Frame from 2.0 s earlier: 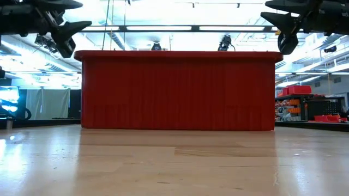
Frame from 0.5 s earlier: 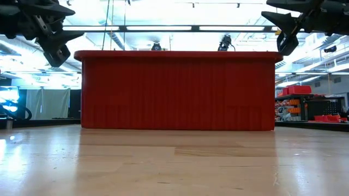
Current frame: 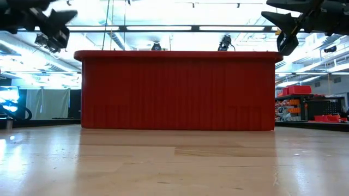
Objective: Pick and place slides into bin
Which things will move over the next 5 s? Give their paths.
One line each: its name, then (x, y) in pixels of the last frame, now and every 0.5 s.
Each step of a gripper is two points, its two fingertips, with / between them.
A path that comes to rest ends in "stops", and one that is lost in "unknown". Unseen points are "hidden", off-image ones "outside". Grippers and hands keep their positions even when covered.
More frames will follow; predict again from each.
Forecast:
robot's left gripper: (78, 16)/(64, 0) (65, 10)/outside (64, 34)/(44, 20) stops
robot's right gripper: (264, 6)/(259, 16) (264, 6)/(259, 16) (264, 6)/(259, 16) (264, 6)/(259, 16) (269, 9)/(264, 18) outside/(284, 5) outside outside outside outside (346, 9)/(325, 18)

